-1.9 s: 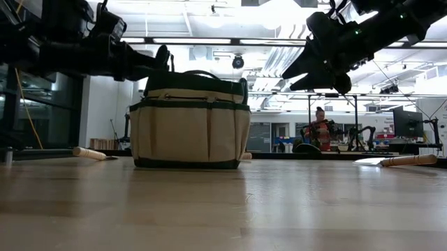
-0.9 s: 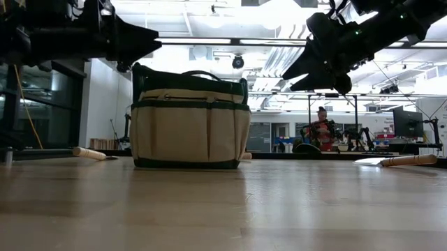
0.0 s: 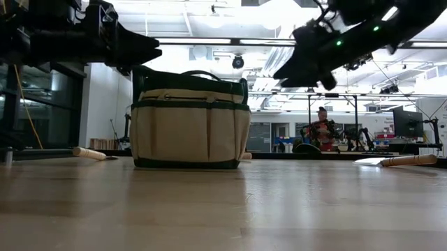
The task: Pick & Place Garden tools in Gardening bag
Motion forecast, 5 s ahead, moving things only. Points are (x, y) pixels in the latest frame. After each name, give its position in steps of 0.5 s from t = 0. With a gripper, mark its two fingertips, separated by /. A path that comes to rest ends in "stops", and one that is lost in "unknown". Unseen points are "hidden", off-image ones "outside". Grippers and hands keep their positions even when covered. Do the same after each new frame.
wooden-handled hand rake: (225, 155) (225, 155) (225, 155) (225, 155) (225, 155) (225, 155) (226, 155) (227, 155) (230, 155) (235, 156) (240, 156)
robot's left gripper: (161, 52)/(159, 44) (165, 56)/(165, 49) (172, 61)/(175, 56) (172, 61)/(175, 56) (172, 61)/(175, 56) (172, 62)/(175, 56) (172, 63)/(174, 57) (172, 66)/(174, 61) stops
robot's right gripper: (273, 79)/(280, 86) (255, 99)/(261, 104) (242, 115)/(248, 118) (240, 123)/(246, 124) (241, 151)/(247, 151) (242, 154)/(249, 155) (245, 157)/(249, 156) (246, 156)/(248, 156) (252, 159)/(253, 159) (263, 162)/(264, 162) (263, 155)/(264, 155)

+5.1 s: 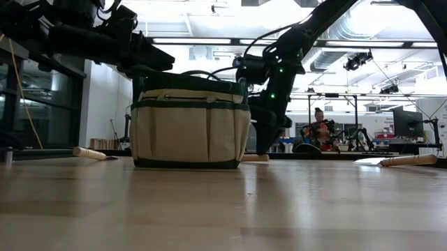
wooden-handled hand rake: (241, 156) (241, 156) (242, 156) (245, 156) (265, 132) (272, 88) (252, 54) (221, 17) (218, 14) (214, 12) (208, 15)
robot's left gripper: (172, 67)/(174, 62) (171, 69)/(173, 64) (171, 70)/(173, 65) (171, 70)/(173, 65) (172, 67)/(173, 60) (169, 46)/(169, 37) (174, 19)/(169, 8) (173, 10)/outside (174, 20)/(172, 5) (188, 5)/outside (211, 22)/(212, 5)
robot's right gripper: (260, 155)/(262, 154) (251, 163)/(257, 162) (260, 169)/(263, 168) (262, 168)/(264, 167) (284, 139)/(285, 138) (293, 93)/(295, 92) (263, 65)/(265, 66) (233, 28)/(234, 32) (243, 24)/(242, 24) (239, 12)/(237, 8) (231, 25)/(229, 20)

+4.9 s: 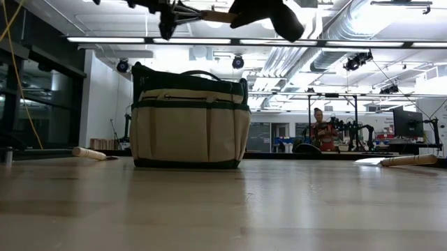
wooden-handled hand rake: (208, 15) (207, 16) (204, 18) (200, 31) (197, 28) (195, 30) (197, 33) (199, 36) (195, 22) (186, 15) (177, 6)
robot's left gripper: (207, 18)/(207, 1) (223, 31)/(225, 15) (226, 34)/(228, 19) (223, 34)/(224, 28) (223, 34)/(223, 24) (223, 41)/(223, 36) (225, 41)/(225, 36) (225, 43)/(225, 39) (215, 29)/(215, 26) (211, 18)/(210, 15) outside
robot's right gripper: (232, 24)/(230, 20) (229, 25)/(227, 20) (228, 26)/(226, 21) (231, 30)/(229, 26) (225, 28)/(223, 23) (223, 30)/(221, 25) (223, 30)/(220, 23) (237, 21)/(234, 7) (258, 28)/(260, 28) (229, 33)/(232, 38) outside

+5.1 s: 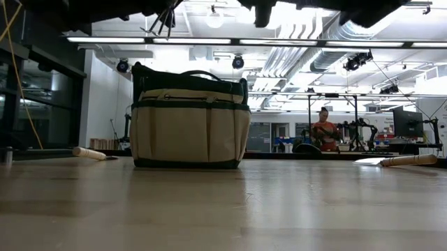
wooden-handled hand rake: (175, 4) (181, 10) (180, 9) (179, 8) (178, 9) (179, 11) (180, 13) (180, 19) (191, 13) (195, 10) (200, 13)
robot's left gripper: outside outside outside outside outside outside (206, 1)/outside (208, 7)/outside (191, 1)/outside (168, 14)/outside (161, 30)/(150, 12)

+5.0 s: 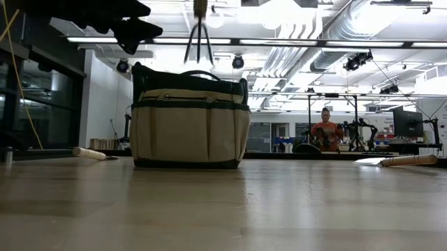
wooden-handled hand rake: (200, 13) (187, 40) (184, 51) (184, 47) (184, 48) (184, 49) (184, 54) (184, 68) (187, 81) (189, 90) (193, 97)
robot's left gripper: (161, 30)/(150, 12) (143, 33)/(130, 15) (133, 50)/(120, 32) (133, 53)/(120, 34) (133, 53)/(121, 35) (134, 55)/(122, 37) (134, 56)/(124, 38) stops
robot's right gripper: outside outside (172, 10)/(172, 10) (172, 9)/(172, 7) (173, 17)/(173, 15) (173, 17)/(172, 14) (173, 18)/(172, 14) (169, 36)/(169, 34) (173, 52)/(173, 52) (176, 63)/(177, 64) (178, 70)/(179, 71)

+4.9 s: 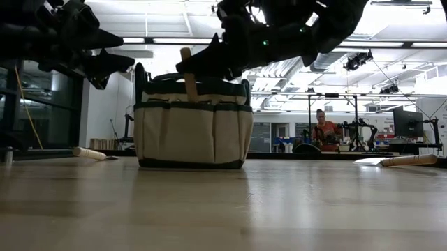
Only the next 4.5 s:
robot's right gripper: (178, 69)/(179, 70) (178, 69)/(180, 70) (176, 64)/(180, 69) (179, 43)/(184, 52) (179, 38)/(185, 48) (176, 19)/(181, 30) (172, 13)/(177, 25) (163, 35)/(170, 43) (166, 47)/(175, 52) (174, 18)/(183, 27)

